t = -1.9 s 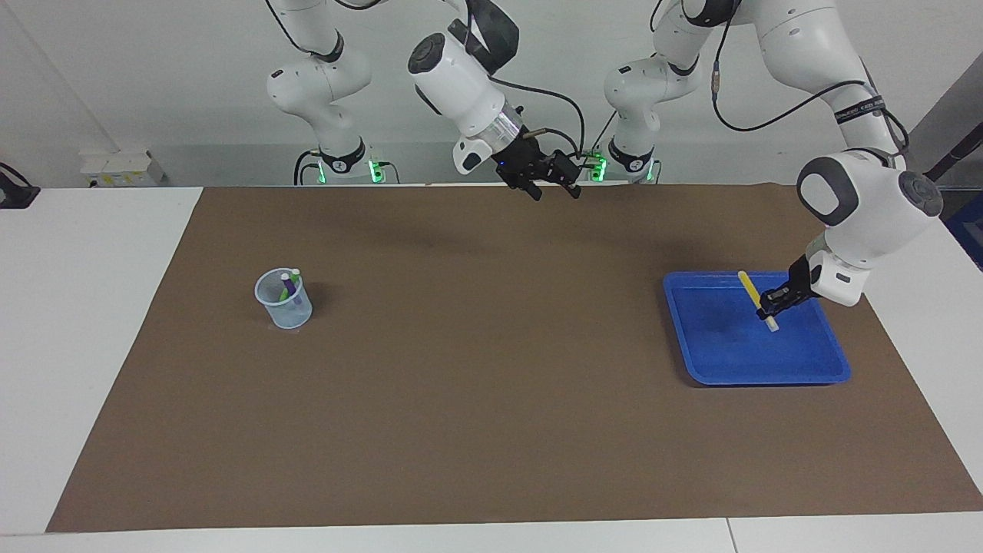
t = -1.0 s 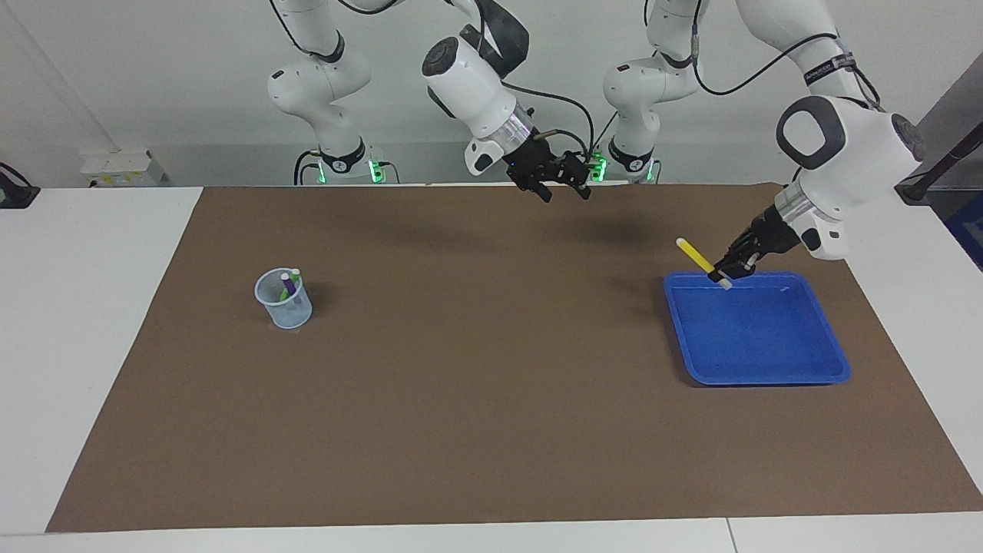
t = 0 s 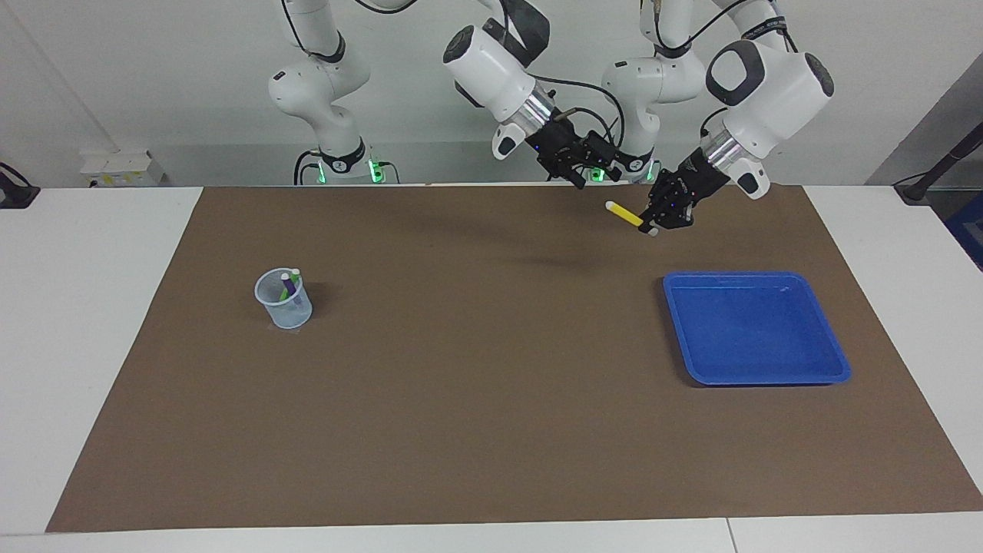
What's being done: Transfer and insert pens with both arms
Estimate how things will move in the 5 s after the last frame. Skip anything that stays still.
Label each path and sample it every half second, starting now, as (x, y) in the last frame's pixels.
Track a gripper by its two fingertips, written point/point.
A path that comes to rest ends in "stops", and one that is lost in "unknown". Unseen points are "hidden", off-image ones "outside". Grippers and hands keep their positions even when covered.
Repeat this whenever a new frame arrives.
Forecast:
yellow pen: (631, 218) (625, 212) (624, 208) (624, 205) (624, 205) (624, 207) (603, 214) (488, 218) (381, 234) (300, 266) (279, 284)
robot's left gripper: (643, 231)/(641, 225) (638, 226)/(636, 219) (636, 222)/(634, 215) (635, 219)/(633, 212) (637, 218)/(635, 212) (637, 220)/(633, 203) (639, 217)/(639, 190) (658, 211)/(678, 195) (704, 202)/(736, 194) (726, 209)/(760, 200) (727, 208)/(763, 200)
robot's right gripper: (585, 186)/(618, 179) (598, 204)/(628, 199) (608, 202)/(631, 198) (616, 201)/(629, 199) (617, 204)/(624, 202) (616, 205)/(623, 203) (573, 223)/(581, 220) (494, 220)/(502, 216) (380, 241)/(387, 235) (293, 264)/(297, 257) (277, 284)/(281, 277)

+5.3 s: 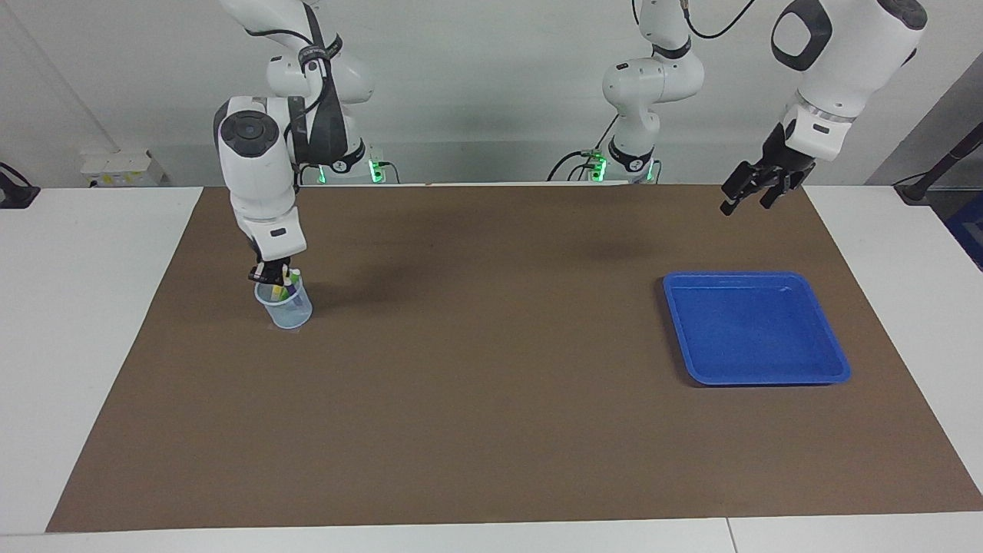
robot's left gripper: (729, 212)/(766, 205) (752, 215)/(795, 206) (761, 219)/(806, 210) (751, 238)/(797, 230) (763, 233)/(810, 225) (772, 221)/(819, 212) (755, 219)/(801, 212) stops
robot's right gripper: (279, 283)/(284, 276) (281, 289)/(297, 266) (273, 286)/(300, 252) (293, 258)/(335, 230) (301, 264)/(349, 239) (304, 255)/(355, 236) (301, 253)/(353, 234) (293, 254)/(345, 236) (293, 255)/(346, 237) (280, 249)/(335, 234) (257, 237)/(314, 227)

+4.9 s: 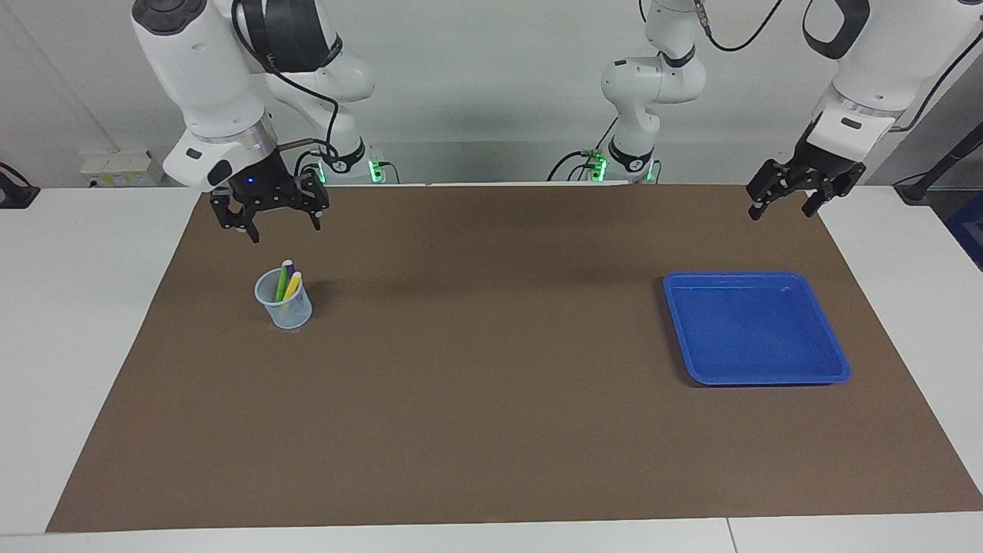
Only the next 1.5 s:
robot's right gripper: (259, 238)/(315, 226) (233, 238)/(290, 230) stops

